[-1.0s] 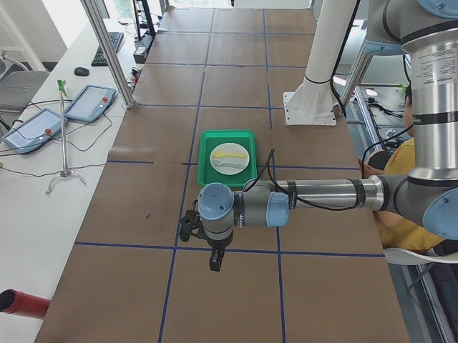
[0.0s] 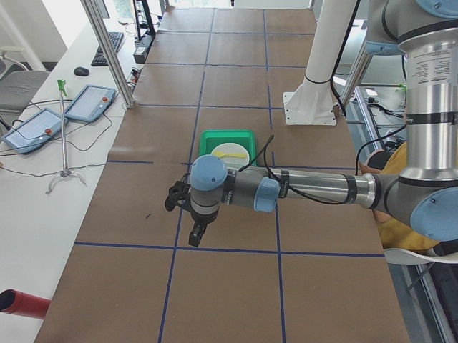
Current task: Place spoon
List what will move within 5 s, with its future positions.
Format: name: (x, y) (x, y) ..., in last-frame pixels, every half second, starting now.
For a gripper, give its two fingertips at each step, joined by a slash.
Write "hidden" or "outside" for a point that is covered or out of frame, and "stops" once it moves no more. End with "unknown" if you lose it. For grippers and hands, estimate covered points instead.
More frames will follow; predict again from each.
yellow plastic spoon: (228, 155) hidden (228, 155) (228, 155) (228, 155) (228, 155) (227, 155) (224, 151) (222, 143) (223, 140) (225, 140)
black robot gripper: (192, 247)/(195, 243) (200, 190)/(201, 187) (218, 152)/(219, 150) (225, 157)/(226, 154) (231, 160)/(232, 157) (232, 160)/(233, 157) (232, 159)/(233, 157) (230, 154)/(231, 153) (227, 146)/(228, 144) (226, 142)/(227, 141) (224, 143)/(225, 140)

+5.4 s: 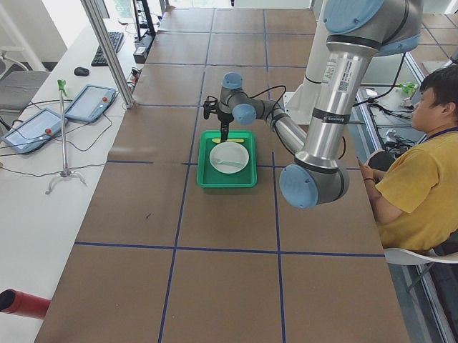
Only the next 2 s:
black robot gripper: (223, 143)/(224, 140) (197, 182)/(198, 179) (202, 236)/(204, 233) (209, 264)/(211, 261) (212, 266)/(213, 262)

